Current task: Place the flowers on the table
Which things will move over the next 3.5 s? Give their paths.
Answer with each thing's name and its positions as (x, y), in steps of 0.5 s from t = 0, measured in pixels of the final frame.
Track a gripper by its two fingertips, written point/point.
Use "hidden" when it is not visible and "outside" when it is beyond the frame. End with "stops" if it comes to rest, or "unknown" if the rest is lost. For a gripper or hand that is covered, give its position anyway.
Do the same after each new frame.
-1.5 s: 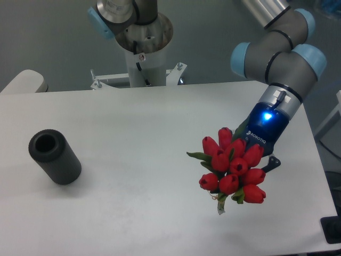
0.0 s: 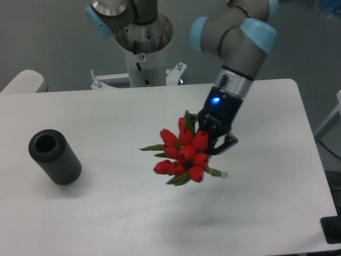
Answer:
red tulip bouquet: (184, 154) (170, 147) (165, 138) (163, 140) (160, 145) (159, 149) stops
gripper: (202, 165)/(192, 159) (182, 154)/(175, 147) (177, 141)/(172, 134) (171, 139)/(166, 132) (164, 144)/(160, 136) (170, 154)/(160, 135) (188, 171)/(173, 149) (228, 188)/(205, 164)

